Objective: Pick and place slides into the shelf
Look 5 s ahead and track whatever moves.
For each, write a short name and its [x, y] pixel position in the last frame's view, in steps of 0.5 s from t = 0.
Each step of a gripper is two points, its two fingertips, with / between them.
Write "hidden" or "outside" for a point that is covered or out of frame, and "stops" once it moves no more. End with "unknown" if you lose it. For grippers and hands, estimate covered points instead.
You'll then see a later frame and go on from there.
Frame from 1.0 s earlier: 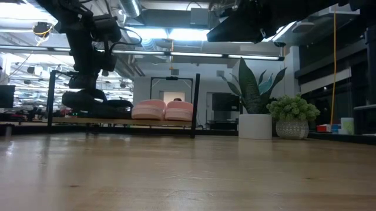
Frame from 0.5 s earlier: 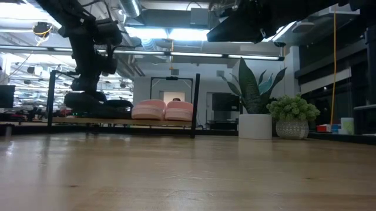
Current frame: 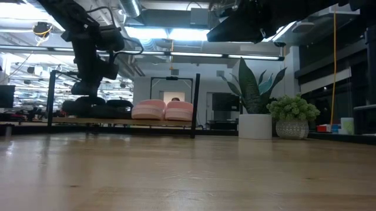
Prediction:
robot's left gripper: [95, 98]/[95, 98] [99, 99]/[98, 101] [97, 97]/[95, 101] [98, 87]/[97, 91] [108, 62]/[108, 63] [107, 22]/[107, 22] outside outside [69, 9]/[69, 9] [70, 25]/[70, 25] [69, 30]/[69, 30]
robot's right gripper: [206, 38]/[207, 38] [206, 38]/[207, 38] [206, 38]/[207, 38] [206, 38]/[207, 38] [204, 32]/[205, 33] outside outside outside outside outside [302, 27]/[301, 28]

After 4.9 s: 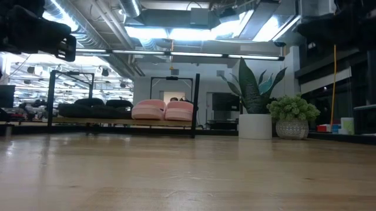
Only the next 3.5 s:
robot's right gripper: [299, 24]/[298, 25] [303, 38]/[301, 39] [298, 42]/[297, 43] [297, 38]/[296, 39] [297, 42]/[297, 42] [298, 52]/[297, 52] stops

